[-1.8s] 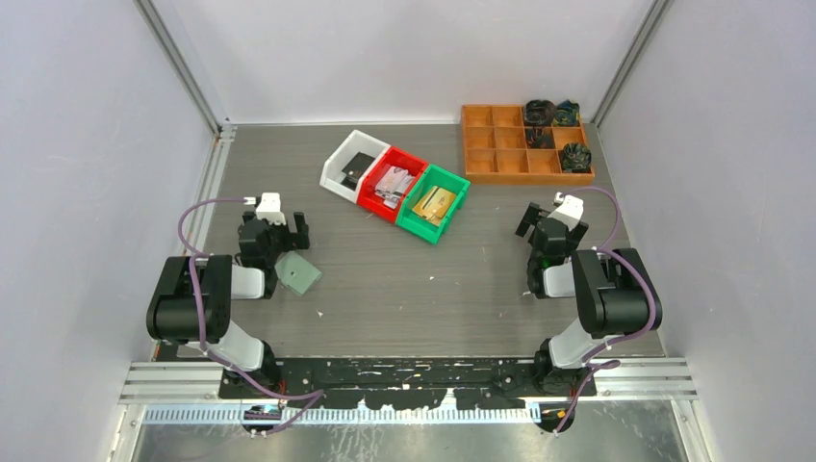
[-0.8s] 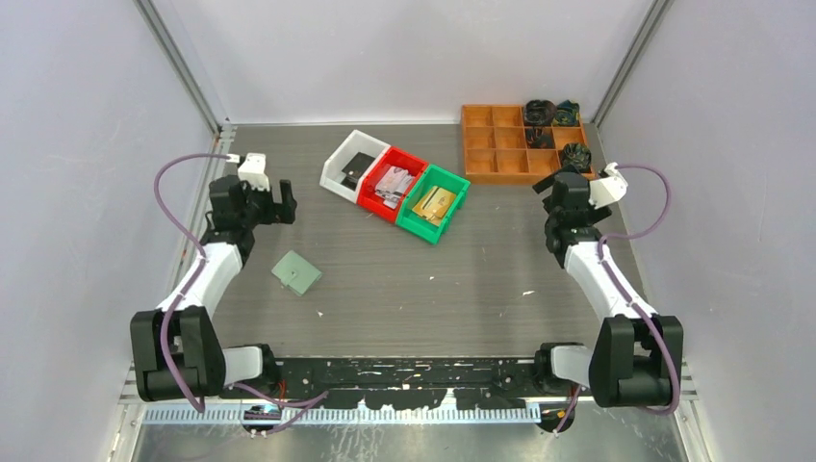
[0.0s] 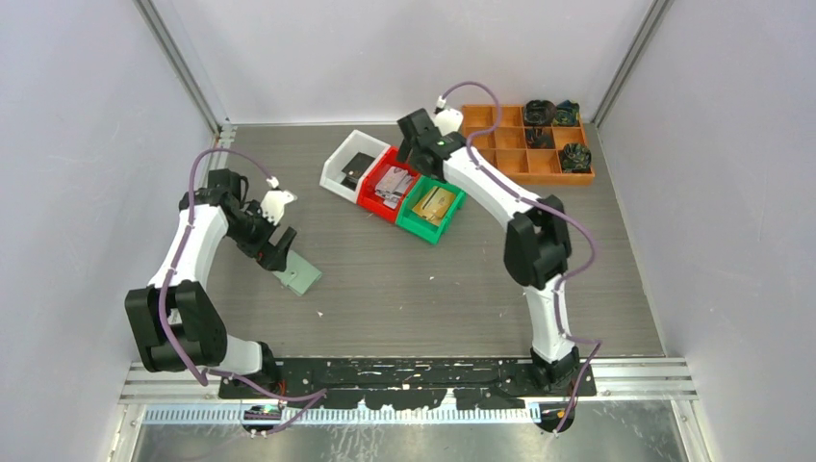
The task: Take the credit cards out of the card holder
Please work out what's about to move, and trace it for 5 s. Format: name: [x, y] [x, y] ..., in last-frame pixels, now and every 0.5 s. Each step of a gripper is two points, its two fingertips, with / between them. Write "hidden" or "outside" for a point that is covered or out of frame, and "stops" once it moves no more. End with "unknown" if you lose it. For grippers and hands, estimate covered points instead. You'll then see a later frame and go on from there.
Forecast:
joined white, red and green bins: [394, 185] [394, 185] [398, 191] [403, 201] [410, 212] stops
robot's left gripper: [261, 248]/[285, 268] [258, 255]/[280, 277] [259, 264]/[280, 287] [264, 258]/[285, 283] [260, 254]/[281, 278] [252, 241]/[278, 260] [220, 251]/[254, 256] [222, 261]/[256, 264] [228, 264]/[261, 267] stops
robot's right gripper: [410, 159]/[439, 172] [414, 174]/[433, 181] [416, 180]/[426, 183] [431, 196]/[441, 198] [431, 198]/[441, 198] [425, 187]/[459, 188] [297, 255]/[329, 236] [295, 280]/[322, 258] [290, 285]/[315, 262] [290, 286]/[315, 262] [290, 292]/[307, 273]

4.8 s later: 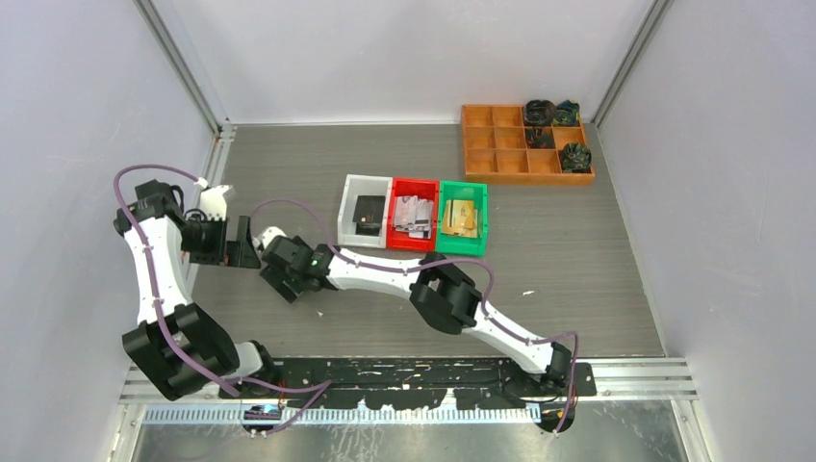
pale green card holder: hidden hidden hidden [296, 226] [295, 226] [293, 227] [300, 244] [305, 264] [310, 271] [314, 271] [320, 262]
robot's left gripper: [227, 262]/[259, 264] [238, 261]/[268, 256] [260, 253]/[282, 242] [271, 235]/[287, 223] [278, 230]/[287, 222] [284, 228]/[287, 225] [298, 243]/[300, 243] [304, 254]/[306, 256] [309, 260]/[311, 263] [313, 257]/[315, 260] [318, 254]/[320, 258]
robot's right gripper: [289, 292]/[309, 270] [309, 290]/[329, 273] [307, 266]/[329, 254] [290, 245]/[314, 234] [284, 246]/[307, 235] [279, 250]/[311, 235] [307, 232]/[331, 225] [316, 252]/[329, 243] [323, 259]/[334, 248] [336, 266]/[347, 244] [324, 262]/[327, 254]

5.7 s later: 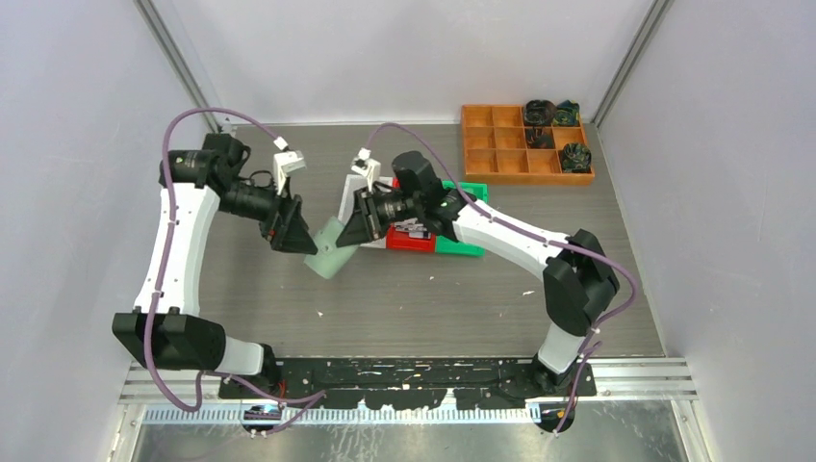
pale green card holder: [330, 248] [328, 231] [325, 213] [324, 202] [322, 192] [320, 188] [319, 186] [318, 190] [319, 198] [329, 233] [332, 257]
robot's left gripper: [308, 229]/[318, 249] [306, 228]/[314, 241] [309, 233]/[317, 244] [311, 234]/[319, 239] [316, 232]/[319, 233] [310, 225]/[316, 226] [303, 211]/[308, 208] [303, 205]/[306, 202] [302, 202]/[303, 202] [318, 241]/[319, 244] [317, 253]/[318, 256]
robot's right gripper: [338, 243]/[340, 241] [337, 224]/[339, 223] [335, 211]/[337, 210] [342, 202]/[343, 200] [332, 189]/[333, 189] [327, 189]/[328, 188] [331, 191]/[332, 190] [329, 195]/[330, 194] [341, 188]/[344, 188] [349, 216]/[357, 206] [344, 255]/[346, 239]

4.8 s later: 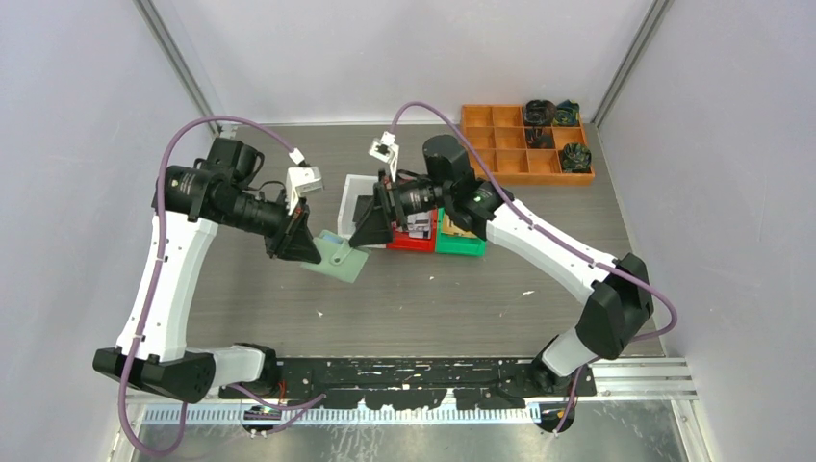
pale green card holder: [335, 257] [331, 252] [329, 246] [335, 240] [343, 234] [345, 223] [345, 210] [342, 204] [337, 201] [322, 205] [313, 210]
robot's left gripper: [319, 253]/[320, 257] [316, 250]/[317, 254] [317, 243]/[318, 247] [317, 236]/[322, 253] [318, 221]/[323, 234] [310, 203]/[317, 212] [312, 195]/[316, 199] [319, 188]/[322, 190] [328, 189]/[329, 189] [311, 190]/[315, 191] [303, 200]/[308, 199]
robot's right gripper: [350, 242]/[356, 227] [341, 257]/[344, 242] [340, 267]/[348, 248] [345, 265]/[347, 261] [351, 252]/[353, 248] [357, 242]/[359, 237] [353, 230]/[354, 226] [345, 222]/[345, 218] [335, 223]/[335, 219] [342, 215]/[364, 194] [315, 224]/[330, 210]

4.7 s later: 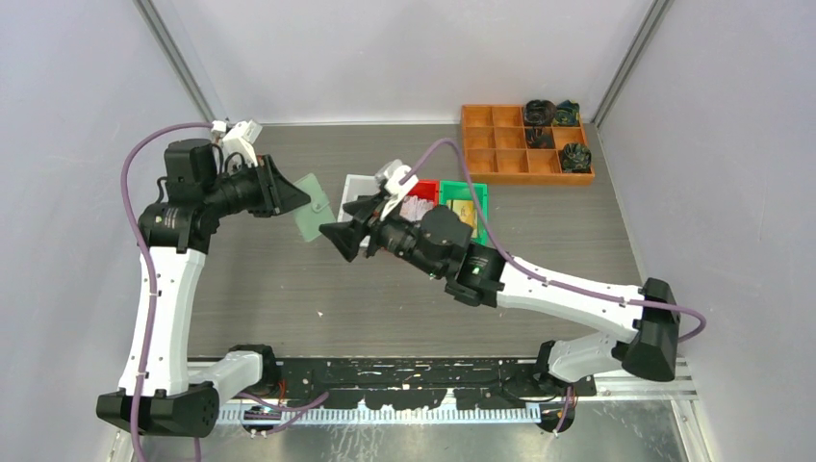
pale green card holder: [314, 208] [312, 211] [309, 211] [308, 208] [313, 211] [321, 210] [328, 208] [328, 203] [336, 207] [344, 223] [344, 233]
robot's left gripper: [303, 196]/[308, 196] [303, 200]/[309, 200] [303, 200]/[308, 199] [302, 198]/[307, 196] [306, 207]/[311, 205] [310, 200]/[314, 200] [318, 196]/[321, 197] [318, 192]/[321, 194] [316, 195]/[325, 201] [319, 209]/[326, 216] [318, 223]/[324, 231]
robot's right gripper: [323, 223]/[344, 203] [314, 221]/[327, 210] [315, 210]/[324, 204] [317, 202]/[317, 201] [352, 174]/[353, 174] [373, 192]/[399, 182] [343, 210]/[356, 201] [336, 183]/[338, 182] [345, 180]/[345, 180] [351, 196]/[352, 195] [350, 199]/[351, 199]

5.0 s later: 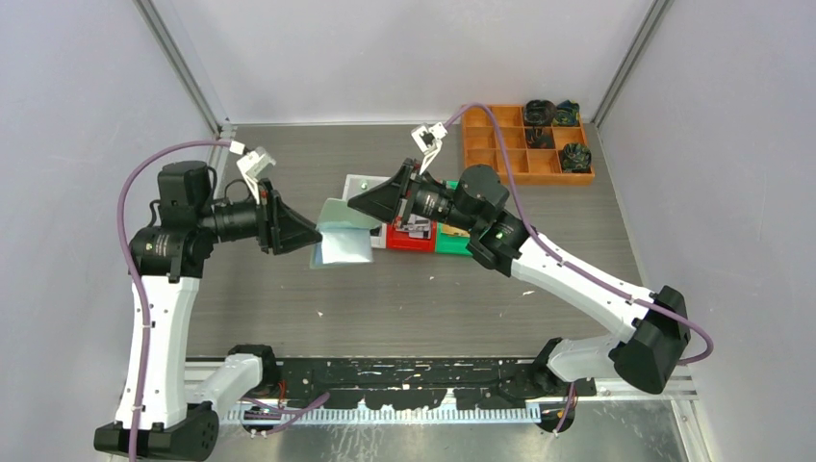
pale green card holder: [344, 234] [338, 225] [333, 222] [331, 226] [329, 237] [328, 240] [327, 244] [325, 248] [321, 252] [331, 253] [334, 248]
robot's left gripper: [317, 227]/[323, 234] [311, 246]/[316, 256] [304, 253]/[307, 259] [301, 234]/[305, 239] [297, 218]/[310, 234] [303, 212]/[316, 230] [313, 223]/[322, 241] [303, 214]/[323, 246] [305, 216]/[323, 252] [319, 243]/[320, 247] [320, 245]/[321, 247]
robot's right gripper: [350, 199]/[351, 198] [344, 195]/[344, 195] [338, 197]/[338, 197] [334, 202]/[335, 201] [328, 218]/[328, 217] [320, 226]/[320, 225] [317, 228]/[316, 227] [315, 232]/[314, 232] [307, 239]/[307, 239] [313, 226]/[312, 225] [332, 199]/[329, 194]

